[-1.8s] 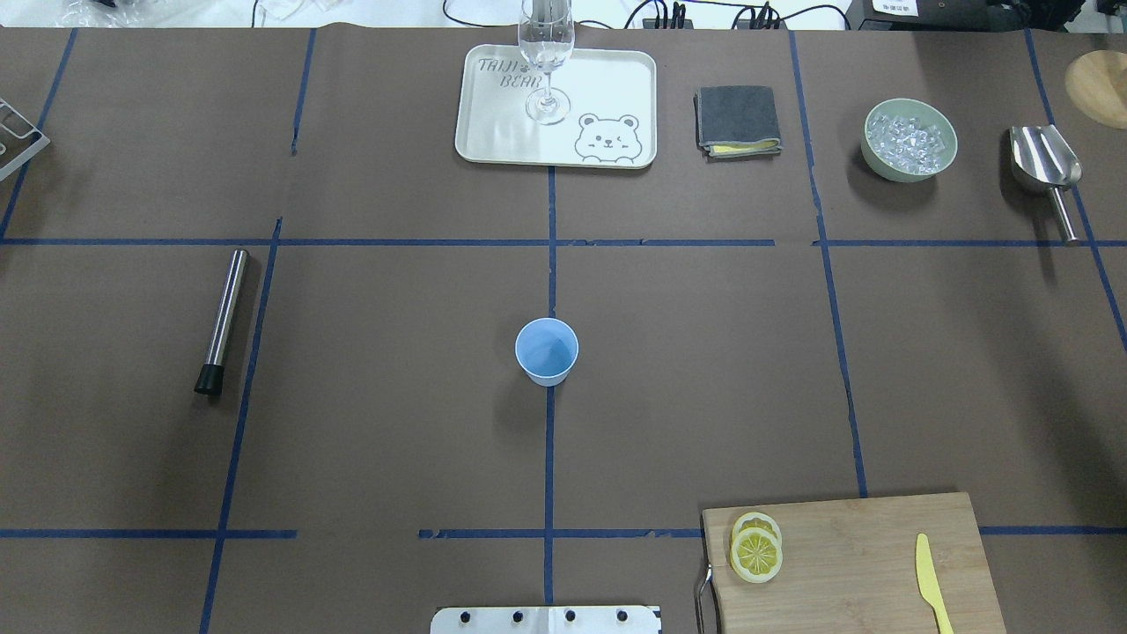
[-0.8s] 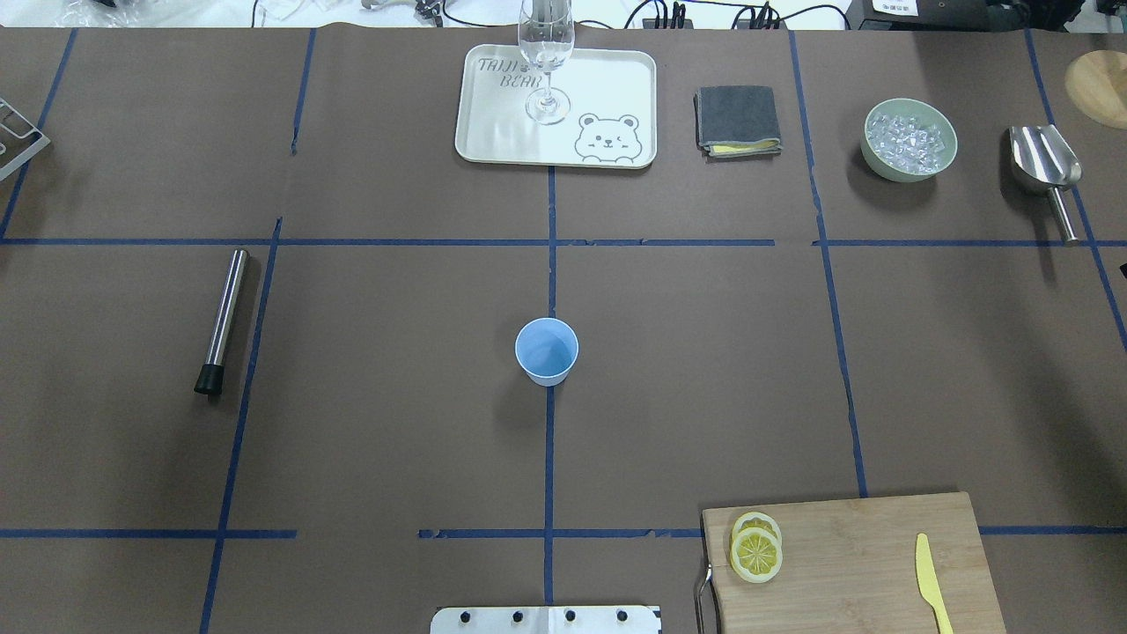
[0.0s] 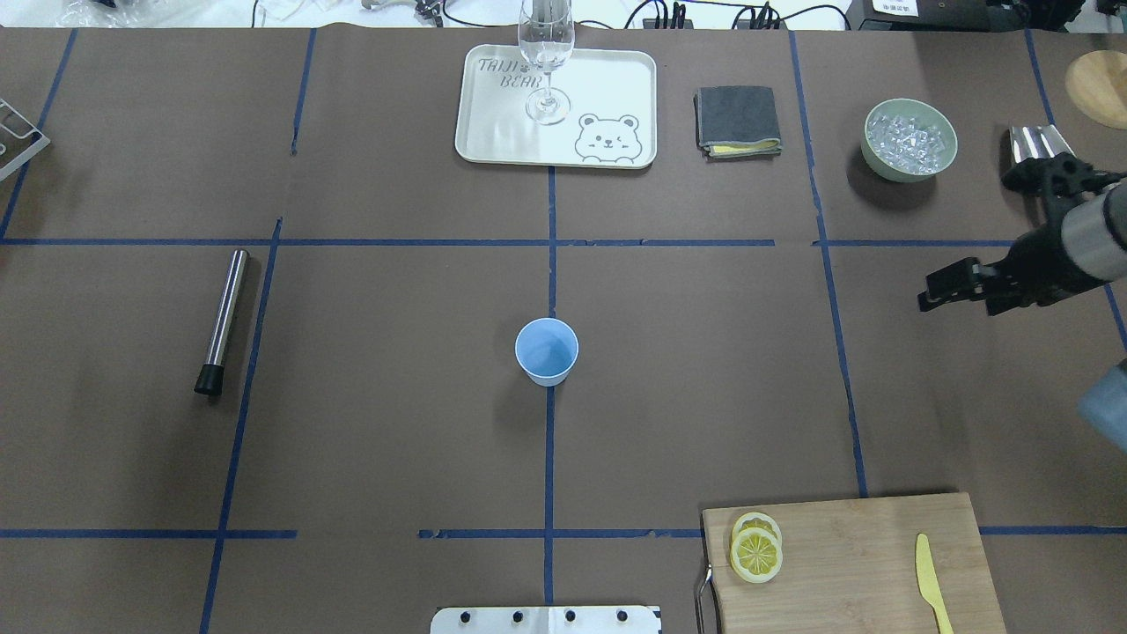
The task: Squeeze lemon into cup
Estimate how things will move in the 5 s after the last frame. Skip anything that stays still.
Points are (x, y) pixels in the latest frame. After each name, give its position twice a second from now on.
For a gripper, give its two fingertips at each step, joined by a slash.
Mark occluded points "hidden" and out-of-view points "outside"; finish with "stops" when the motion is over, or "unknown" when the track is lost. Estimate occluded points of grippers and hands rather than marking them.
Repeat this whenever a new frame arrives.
lemon slice: (755, 555) (755, 555) (755, 555) (755, 555) (755, 555) (755, 555) (755, 555) (755, 555) (754, 550) (754, 541) (749, 519)
robot's right gripper: (946, 295)/(1009, 297) (784, 396)/(849, 408) (725, 500)/(795, 517) (728, 538)/(801, 556) (728, 544)/(800, 562) (725, 547)/(797, 564) (732, 548)/(788, 562) (735, 547)/(781, 558) (737, 545)/(778, 555) (737, 534)/(780, 545) (730, 503)/(775, 517)

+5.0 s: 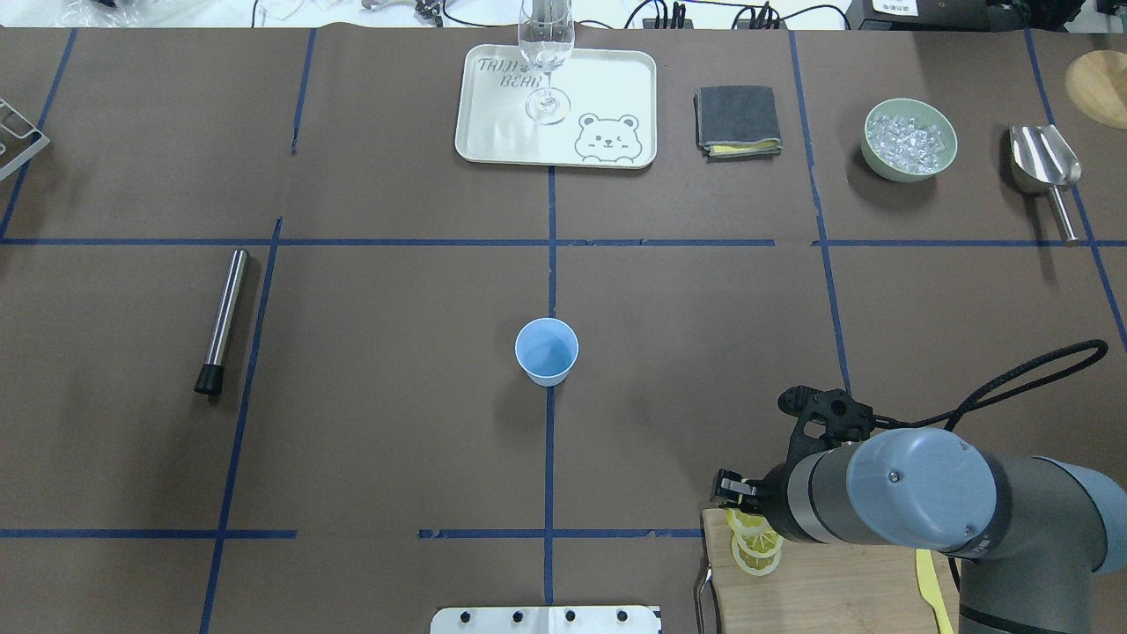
lemon slice: (748, 516) (718, 482) (662, 436) (615, 391) (568, 345) (546, 330) (546, 341) (546, 352) stops
robot's left gripper: outside outside outside outside outside outside outside outside outside (24, 206)/(87, 213) (154, 222)/(213, 226)
robot's right gripper: (729, 502)/(774, 516) (700, 470)/(744, 485) (650, 427)/(695, 443) (607, 373)/(651, 391) (558, 324)/(602, 343) (523, 307)/(567, 327) (523, 323)/(569, 343) (520, 331)/(574, 354) (561, 318)/(629, 345) (678, 298)/(750, 314) (776, 289)/(848, 295)

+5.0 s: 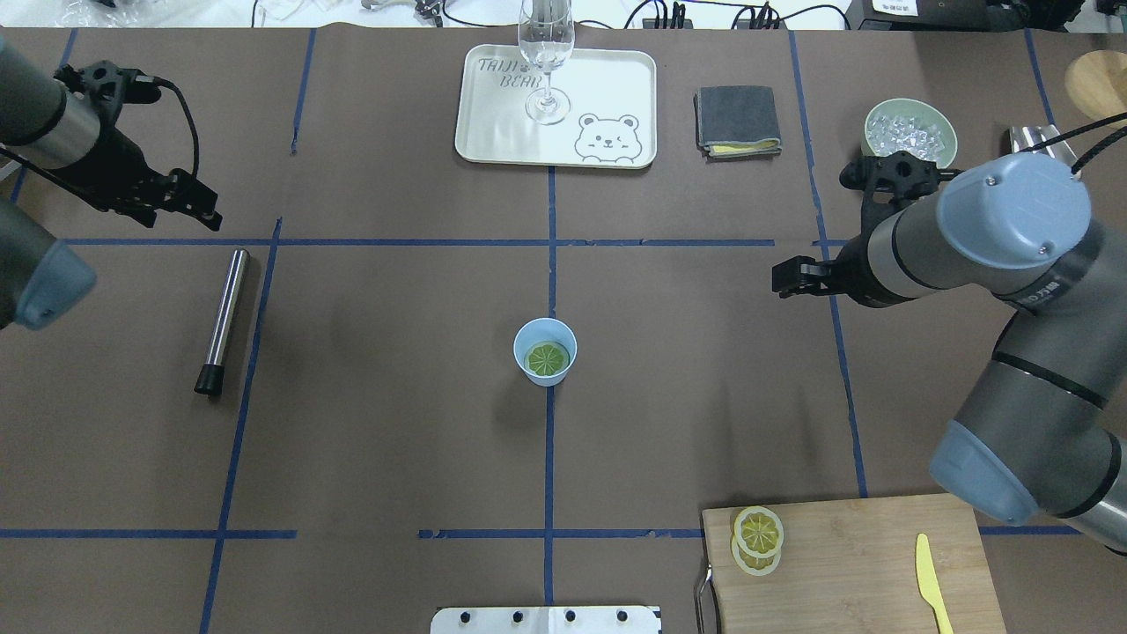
steel muddler with black tip: (222, 322) (222, 322) (222, 322) (222, 322) (222, 322) (223, 320) (221, 301) (241, 253) (342, 234) (424, 221) (465, 215)
robot's left gripper: (158, 224)/(217, 228) (206, 267)/(258, 269) (208, 274)/(257, 277) (213, 280)/(260, 283) (214, 284)/(257, 287) (231, 286)/(249, 287) (229, 251)/(248, 252) (255, 200)/(277, 201) (358, 186)/(380, 189) (425, 160)/(448, 164) (453, 174)/(474, 181)
robot's right gripper: (778, 290)/(850, 295) (803, 294)/(874, 297) (803, 294)/(874, 297) (803, 295)/(873, 298) (801, 297)/(872, 300) (801, 297)/(872, 301) (800, 296)/(870, 299) (795, 292)/(866, 295) stops

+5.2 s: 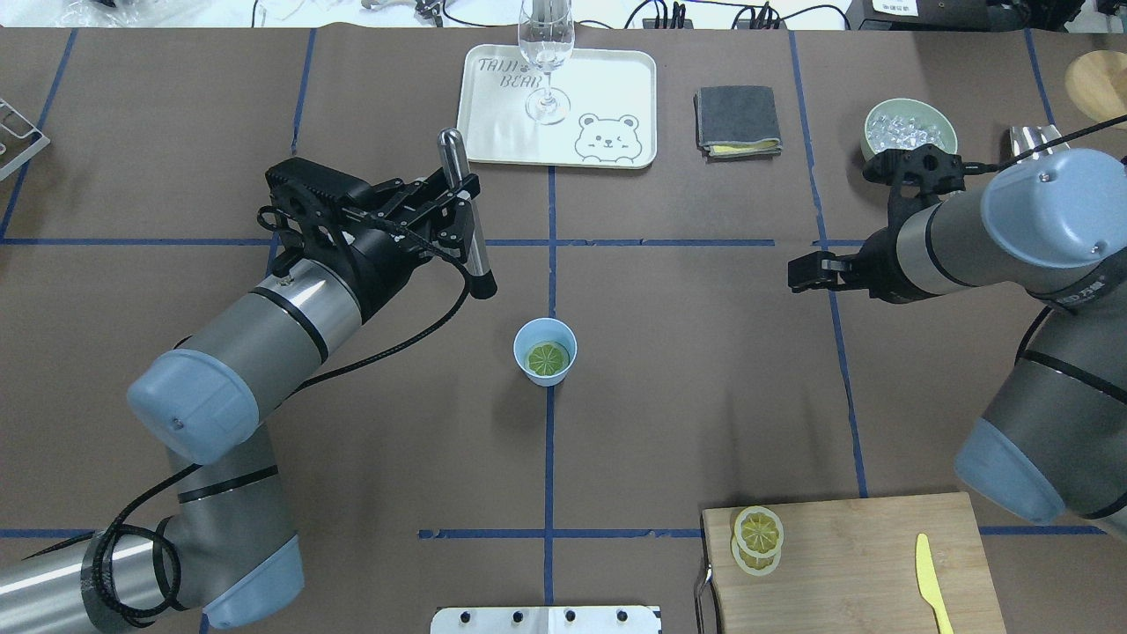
steel muddler with black tip: (467, 215) (503, 264) (527, 267) (535, 285) (541, 291) (545, 295) (546, 297) (552, 277) (533, 227) (420, 192) (283, 206)
robot's left gripper: (458, 178)/(480, 186) (499, 232)/(520, 243) (520, 231)/(542, 242) (528, 251)/(549, 262) (534, 255)/(555, 266) (539, 259)/(559, 270) (539, 262)/(559, 273) (547, 243)/(569, 255) (522, 183)/(546, 196) (417, 150)/(439, 163) (285, 160)/(304, 172)
robot's right gripper: (798, 284)/(869, 288) (807, 281)/(878, 285) (817, 278)/(888, 284) stops

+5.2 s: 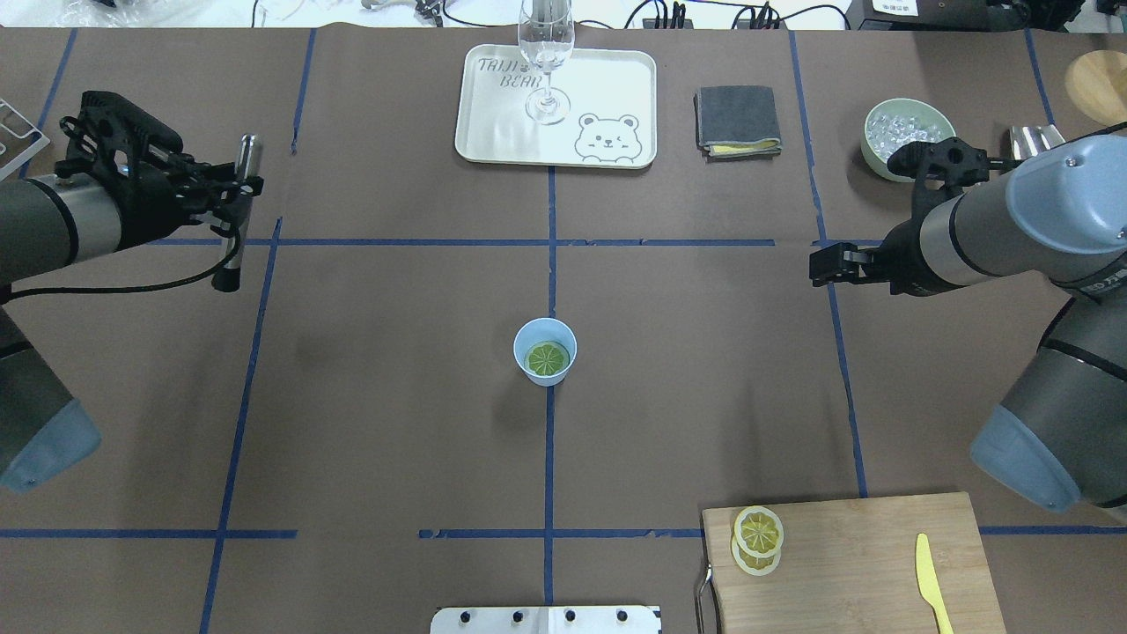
steel muddler with black tip: (238, 215) (170, 281) (158, 324) (169, 343) (179, 340) (178, 346) stops
robot's left gripper: (243, 173)/(262, 185) (171, 246)/(189, 254) (160, 308)/(179, 309) (171, 306)/(190, 304) (186, 301)/(204, 301) (189, 308)/(207, 309) (191, 315)/(209, 316) (169, 308)/(223, 310) (102, 239)/(166, 247) outside outside
robot's right gripper: (818, 279)/(890, 285) (819, 280)/(890, 286) (825, 279)/(896, 285) (831, 279)/(902, 285) (832, 278)/(903, 284) (832, 279)/(903, 285) (831, 279)/(903, 286) (831, 279)/(902, 285) (880, 257)/(952, 259) (1038, 214)/(1110, 209) outside

